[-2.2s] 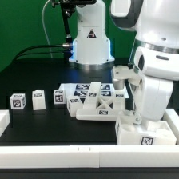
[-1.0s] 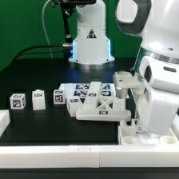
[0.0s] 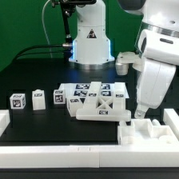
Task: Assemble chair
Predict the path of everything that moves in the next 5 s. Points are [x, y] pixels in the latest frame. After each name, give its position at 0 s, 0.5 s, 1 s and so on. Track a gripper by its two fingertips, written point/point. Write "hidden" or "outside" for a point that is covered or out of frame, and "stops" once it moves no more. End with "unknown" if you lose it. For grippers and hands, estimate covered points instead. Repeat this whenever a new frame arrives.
white chair leg: [74, 106] [74, 106] [74, 106] [74, 106] [74, 106] [74, 106] [74, 106] [74, 105] [68, 107] [65, 107] [57, 107]
white cube-shaped chair nut: [59, 97] [59, 97] [59, 97] [59, 97] [59, 97] [59, 97] [59, 97] [59, 97] [56, 97] [55, 97] [55, 97]
gripper: [140, 117]/[140, 104] [130, 114]/[142, 105] [104, 98]/[127, 93] [84, 94]/[113, 91] [69, 92]/[98, 90] [52, 97]/[78, 92] [53, 101]/[78, 96] [53, 104]/[78, 99] [58, 103]/[70, 101] [58, 102]/[69, 101] [52, 102]/[63, 101]

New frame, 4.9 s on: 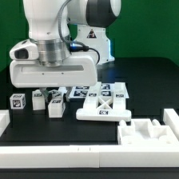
white chair leg: [57, 107] [57, 107] [57, 107] [57, 107] [57, 107] [57, 107] [57, 107] [53, 105] [49, 95] [53, 90] [59, 87]
white chair leg: [39, 100] [39, 100] [37, 100] [36, 100] hidden hidden hidden hidden [32, 100] stops
white cube-shaped chair nut: [55, 97] [55, 97] [54, 97] [53, 97] hidden hidden hidden hidden [39, 91] stops
gripper: [52, 102]/[63, 101] [52, 102]/[63, 102] [42, 95]/[68, 93] [44, 93]/[71, 89] [35, 97]/[63, 95] [34, 101]/[62, 101] [35, 105]/[62, 106] [42, 105]/[55, 106] [43, 86]/[56, 86] [41, 89]/[55, 89] [49, 78]/[64, 77]

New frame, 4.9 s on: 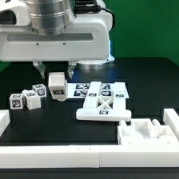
white chair leg: [58, 86] [60, 90] [91, 88] [115, 91] [139, 93] [148, 94] [156, 98] [164, 108] [167, 116] [171, 123] [173, 123]
gripper: [50, 78]/[65, 77] [64, 74]/[80, 74] [84, 72]/[101, 72] [111, 75]/[128, 75] [126, 77]/[143, 77] [139, 78]/[156, 77] [142, 81]/[159, 80] [157, 96]/[174, 95] [163, 103]/outside [163, 107]/outside [158, 108]/outside

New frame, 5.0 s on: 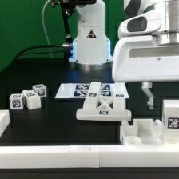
white chair leg: [173, 123] [173, 123] [173, 123] [168, 123] [170, 123] [172, 124] [175, 124] stops
gripper: [158, 108]/outside [154, 109]/outside [149, 117]/outside [157, 117]/[177, 118] [161, 117]/[176, 121] [159, 115]/[170, 121] [158, 111]/outside [155, 113]/outside [163, 116]/outside [166, 118]/outside [167, 115]/[173, 121]

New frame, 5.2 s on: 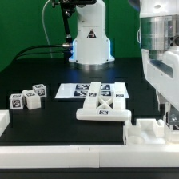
gripper: [167, 115]/[173, 122] [158, 112]/outside [153, 115]/outside [165, 116]/outside [172, 116]/outside [175, 116]/outside [166, 114]/outside [164, 114]/outside [158, 118]/outside [169, 118]/outside [170, 117]/outside

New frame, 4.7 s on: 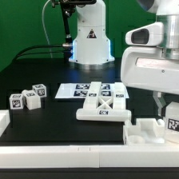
gripper: [170, 116]/outside [172, 117]/outside [166, 114]/outside [162, 117]/outside [158, 120]/outside [165, 119]/outside [167, 118]/[177, 123] [170, 117]/[173, 123] [177, 117]/[174, 122] [177, 113]/outside [170, 113]/outside

